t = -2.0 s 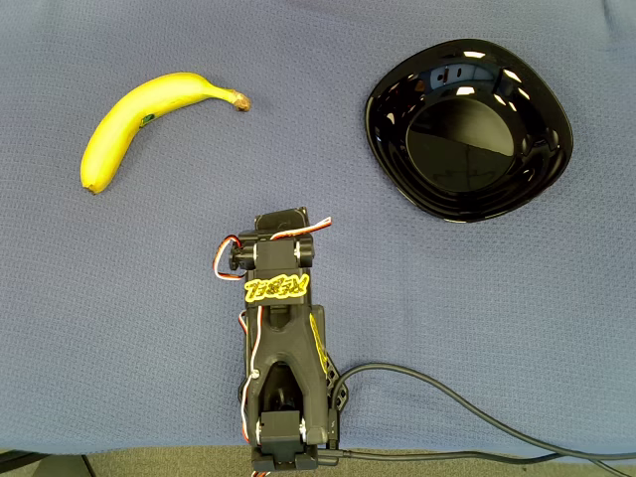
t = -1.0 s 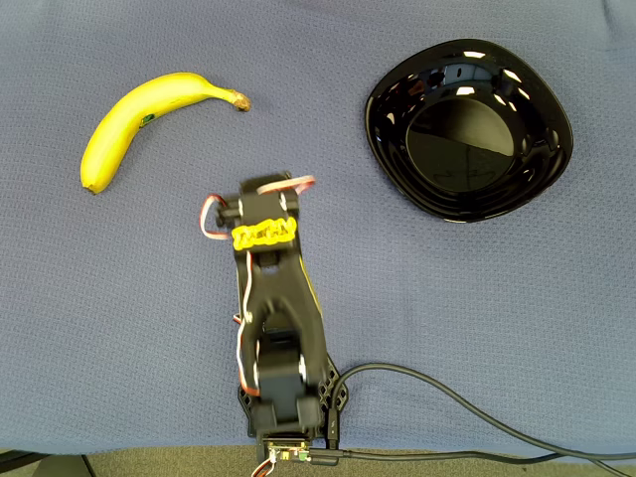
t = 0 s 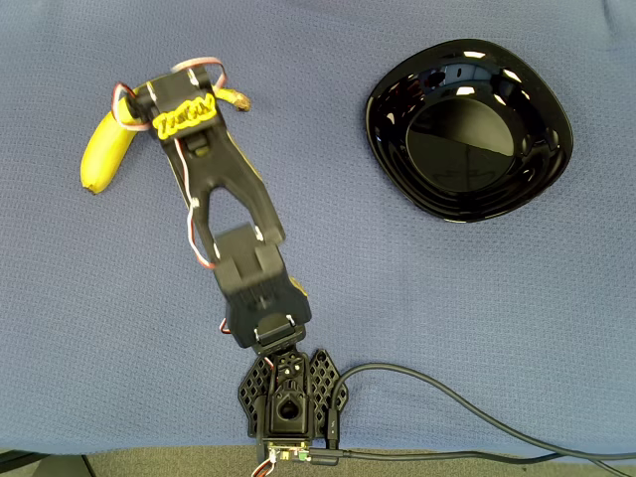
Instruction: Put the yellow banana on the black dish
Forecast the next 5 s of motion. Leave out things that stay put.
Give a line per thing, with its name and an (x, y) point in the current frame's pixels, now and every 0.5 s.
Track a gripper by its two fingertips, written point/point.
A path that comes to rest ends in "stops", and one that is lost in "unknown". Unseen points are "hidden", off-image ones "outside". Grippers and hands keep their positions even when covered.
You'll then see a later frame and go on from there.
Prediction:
black robot gripper: (199, 142)/(193, 126) (175, 122)/(158, 80) (164, 119)/(139, 61) (151, 129)/(121, 77) (147, 135)/(116, 86) (148, 134)/(117, 86) (150, 131)/(124, 90) (151, 130)/(131, 97) (153, 131)/(134, 99) (154, 130)/(136, 99) (144, 117)/(126, 85)

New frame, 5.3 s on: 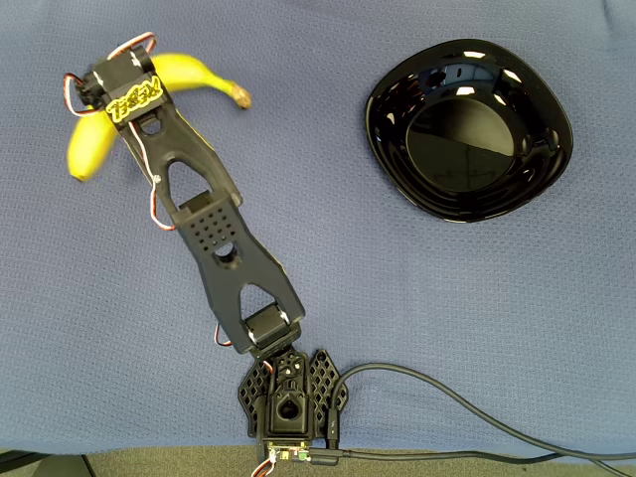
yellow banana: (138, 91) (165, 82) (223, 86) (287, 105) (357, 130) (417, 146) (453, 149) (476, 142) (485, 127) stops
black robot gripper: (138, 108)/(119, 77) (162, 99)/(146, 65) (214, 102)/(204, 66) (274, 120)/(272, 83) (341, 142)/(349, 106) (399, 155)/(415, 120) (434, 157)/(453, 123) (457, 150)/(477, 118) (465, 136)/(486, 104) (467, 131)/(487, 100) (466, 136)/(488, 102)

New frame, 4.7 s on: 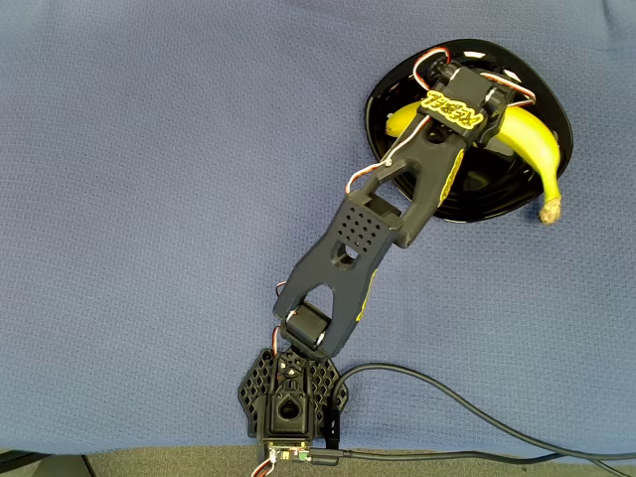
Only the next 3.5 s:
black robot gripper: (467, 133)/(487, 102) (465, 139)/(488, 101) (463, 144)/(490, 100) (454, 146)/(481, 100) (443, 148)/(470, 101) (394, 157)/(410, 116) (306, 178)/(310, 156) (280, 221)/(279, 211)

